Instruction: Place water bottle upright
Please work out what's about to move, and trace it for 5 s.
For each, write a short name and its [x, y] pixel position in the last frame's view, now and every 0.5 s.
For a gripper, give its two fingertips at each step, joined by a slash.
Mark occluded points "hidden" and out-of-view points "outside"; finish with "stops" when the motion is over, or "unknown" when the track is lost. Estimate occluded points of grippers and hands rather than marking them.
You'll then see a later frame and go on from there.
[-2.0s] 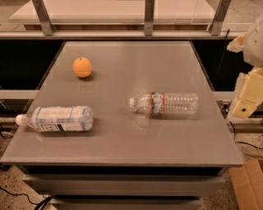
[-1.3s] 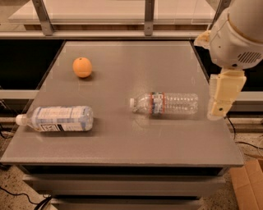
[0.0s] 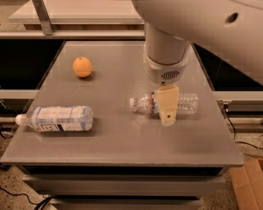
clear water bottle with red-edged label: [165, 103] [165, 103] [165, 103] [165, 103] [165, 103] [165, 103] [165, 102] [167, 99] [170, 95] [166, 88] [161, 82]
robot gripper with yellow fingers: [168, 124]/[159, 54] [160, 127]/[153, 59] [155, 127]/[151, 62] [152, 127]/[150, 64] [152, 126]/[152, 65] [153, 123]/[154, 70] [153, 117]/[154, 82] [154, 111]/[154, 89] [157, 105]/[157, 84] [153, 96]/[151, 77] [148, 86]/[145, 69]

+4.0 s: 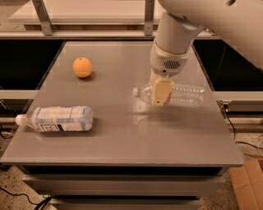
clear water bottle with red-edged label: [170, 95] [166, 88] [161, 82] [158, 77] [156, 79] [150, 84] [144, 89] [139, 91] [139, 89] [138, 86] [136, 83]
robot gripper with yellow fingers: [157, 105]/[157, 84] [153, 96]/[151, 77] [148, 86]/[145, 69] [144, 79]/[141, 64] [142, 81]/[140, 65] [135, 84]/[135, 69] [129, 87]/[130, 72] [124, 88]/[127, 74] [123, 86]/[127, 72] [123, 83]/[127, 69] [122, 80]/[126, 66]

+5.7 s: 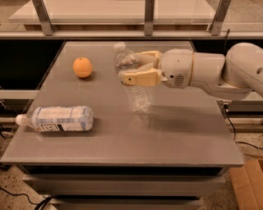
clear water bottle with red-edged label: [133, 79] [132, 80] [130, 79] [128, 78] [127, 78] [126, 79] [126, 79] [126, 77] [128, 77] [130, 79] [130, 80]
robot gripper with yellow fingers: [120, 76]/[124, 61] [118, 78]/[123, 63] [116, 76]/[123, 62] [116, 76]/[123, 61] [116, 76]/[123, 62] [115, 76]/[123, 62] [115, 76]/[123, 62] [116, 74]/[124, 61] [118, 80]/[129, 56] [120, 90]/[135, 49] [126, 90]/[140, 44]

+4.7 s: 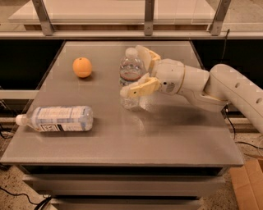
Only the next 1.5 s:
robot gripper with yellow fingers: [121, 93]/[137, 47] [128, 88]/[142, 43] [132, 84]/[144, 40] [136, 82]/[145, 38]

